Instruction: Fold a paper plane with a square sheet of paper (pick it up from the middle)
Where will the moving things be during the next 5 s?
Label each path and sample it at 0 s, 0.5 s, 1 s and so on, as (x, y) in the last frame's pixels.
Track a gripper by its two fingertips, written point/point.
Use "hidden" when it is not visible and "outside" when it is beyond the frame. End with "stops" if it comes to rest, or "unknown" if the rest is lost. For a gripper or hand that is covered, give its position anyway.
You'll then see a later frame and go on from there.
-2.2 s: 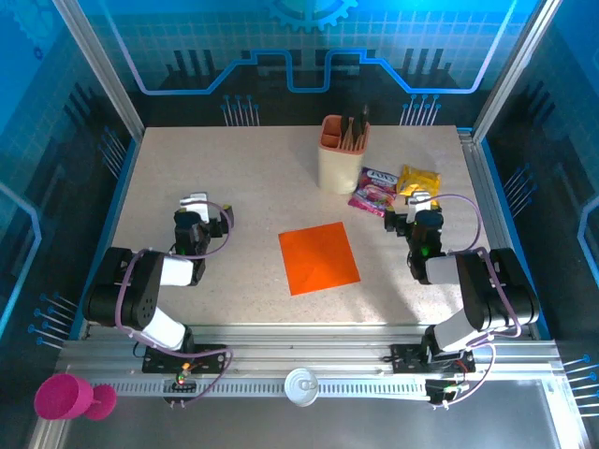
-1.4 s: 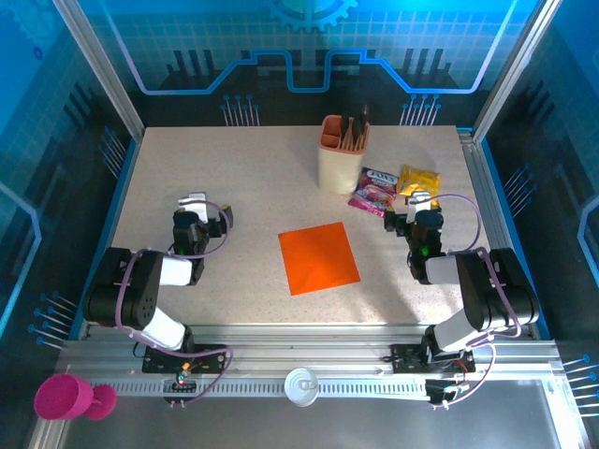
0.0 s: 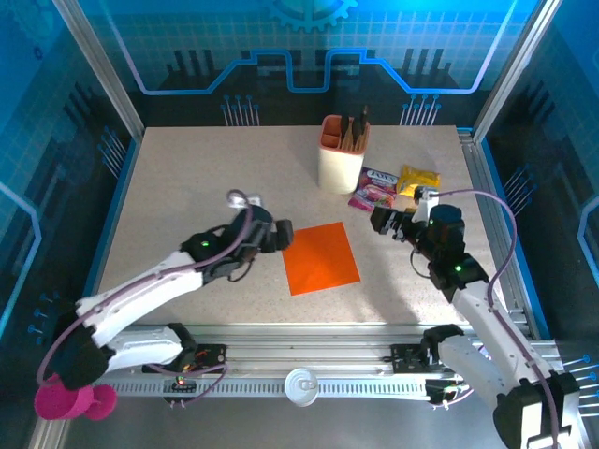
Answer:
robot's left gripper: (249, 231)/(284, 227) (298, 246)/(332, 243) (302, 260)/(335, 256) (301, 258)/(333, 252) (302, 257)/(334, 252) (300, 260)/(332, 255) (299, 261)/(329, 256) (299, 260)/(327, 256) (303, 254)/(335, 249) (301, 259)/(332, 255) (301, 260)/(327, 256)
robot's right gripper: (377, 207)/(405, 210) (381, 237)/(409, 244) (381, 253)/(410, 261) (380, 255)/(409, 262) (379, 257)/(408, 264) stops

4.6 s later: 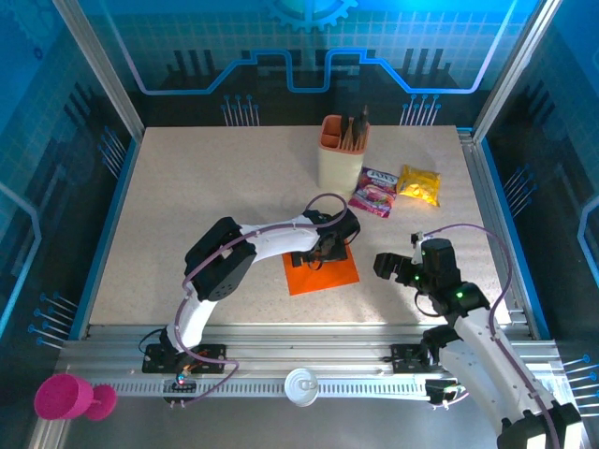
orange square paper sheet: (318, 258) (318, 258) (316, 259) (316, 259) (316, 259) (314, 258) (313, 261) (312, 264) (311, 265) stops
robot's left gripper: (301, 259)/(332, 255) (301, 260)/(325, 257) (297, 259)/(328, 256) (304, 256)/(336, 251) (300, 261)/(330, 256) (302, 260)/(321, 258) (318, 244)/(329, 243) (307, 267)/(317, 266) (300, 267)/(313, 265) (292, 265)/(311, 262) (282, 261)/(304, 259)
robot's right gripper: (379, 259)/(408, 266) (380, 260)/(409, 266) (380, 261)/(409, 267) (379, 260)/(408, 266) (382, 258)/(410, 265) (383, 258)/(411, 265) (381, 260)/(409, 267) (368, 265)/(395, 270) (347, 268)/(373, 270) (339, 259)/(364, 263) (327, 255)/(349, 259)

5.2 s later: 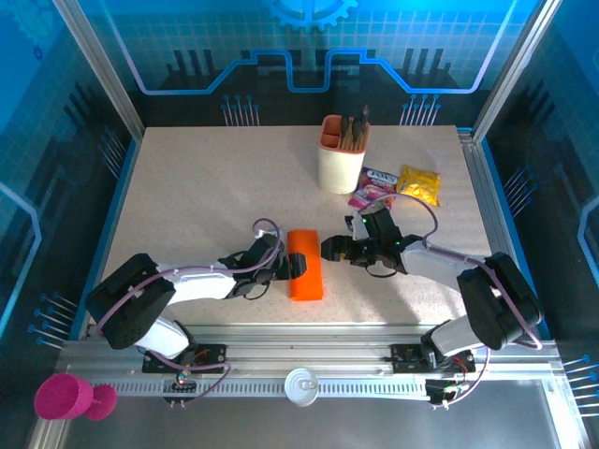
robot's left gripper: (279, 263)/(301, 262) (276, 264)/(299, 263) (276, 264)/(298, 263) (274, 263)/(297, 262) (268, 259)/(293, 260) (267, 262)/(293, 264) (267, 265)/(293, 267) (269, 263)/(295, 265) stops
robot's right gripper: (321, 252)/(340, 256) (315, 254)/(326, 258) (310, 254)/(317, 257) (311, 253)/(312, 254) (311, 255)/(312, 255) (312, 256)/(312, 256) (310, 255)/(314, 257) (329, 238)/(338, 240) (329, 250)/(336, 251) (326, 252)/(329, 253) (325, 254)/(328, 255)

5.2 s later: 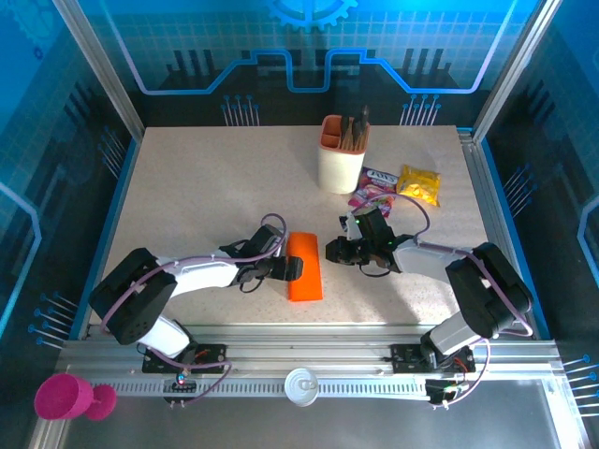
robot's left gripper: (273, 263)/(298, 268) (273, 263)/(298, 268) (273, 263)/(298, 269) (273, 263)/(298, 269) (273, 263)/(298, 270) (273, 263)/(298, 270) (274, 263)/(299, 268) (292, 254)/(304, 255) (301, 263)/(304, 263) (293, 271)/(296, 272) (297, 256)/(301, 256)
robot's right gripper: (325, 254)/(328, 255) (325, 255)/(327, 256) (327, 256)/(329, 257) (322, 262)/(325, 263) (313, 261)/(315, 261) (310, 263)/(312, 263) stops

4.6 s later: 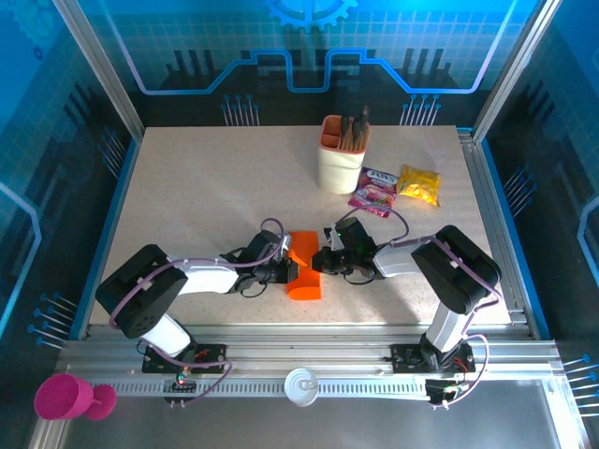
robot's left gripper: (294, 271)/(297, 271) (298, 250)/(301, 250) (293, 255)/(294, 255) (293, 250)/(294, 250) (294, 238)/(295, 238) (290, 243)/(290, 243) (302, 244)/(304, 244) (301, 284)/(303, 284) (296, 293)/(296, 293) (297, 286)/(299, 286) (297, 286)/(299, 286)

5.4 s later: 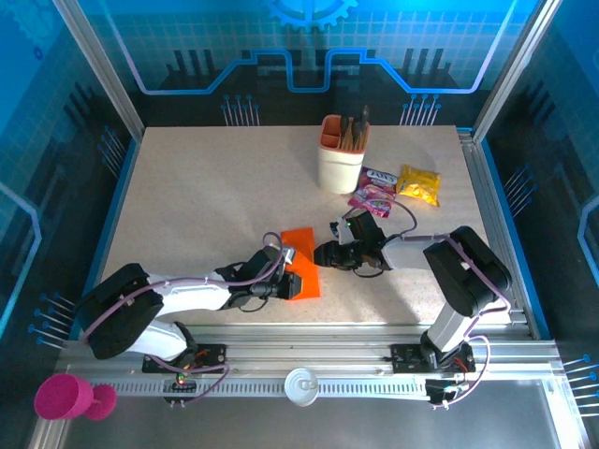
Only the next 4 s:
orange square paper sheet: (299, 264) (299, 263) (299, 264) (297, 263) (293, 263) (291, 265) (292, 268) stops
robot's left gripper: (296, 284)/(300, 284) (298, 282)/(301, 282) (295, 275)/(302, 276) (274, 246)/(294, 244) (280, 249)/(300, 247) (276, 248)/(297, 245) (265, 258)/(286, 254) (269, 268)/(284, 266) (271, 270)/(283, 268)
robot's right gripper: (314, 261)/(323, 263) (314, 260)/(319, 261) (314, 259)/(315, 259) (313, 259)/(313, 259) (307, 256)/(307, 256) (306, 259)/(307, 259) (309, 263)/(309, 264) (304, 264)/(304, 264) (302, 265)/(303, 265)

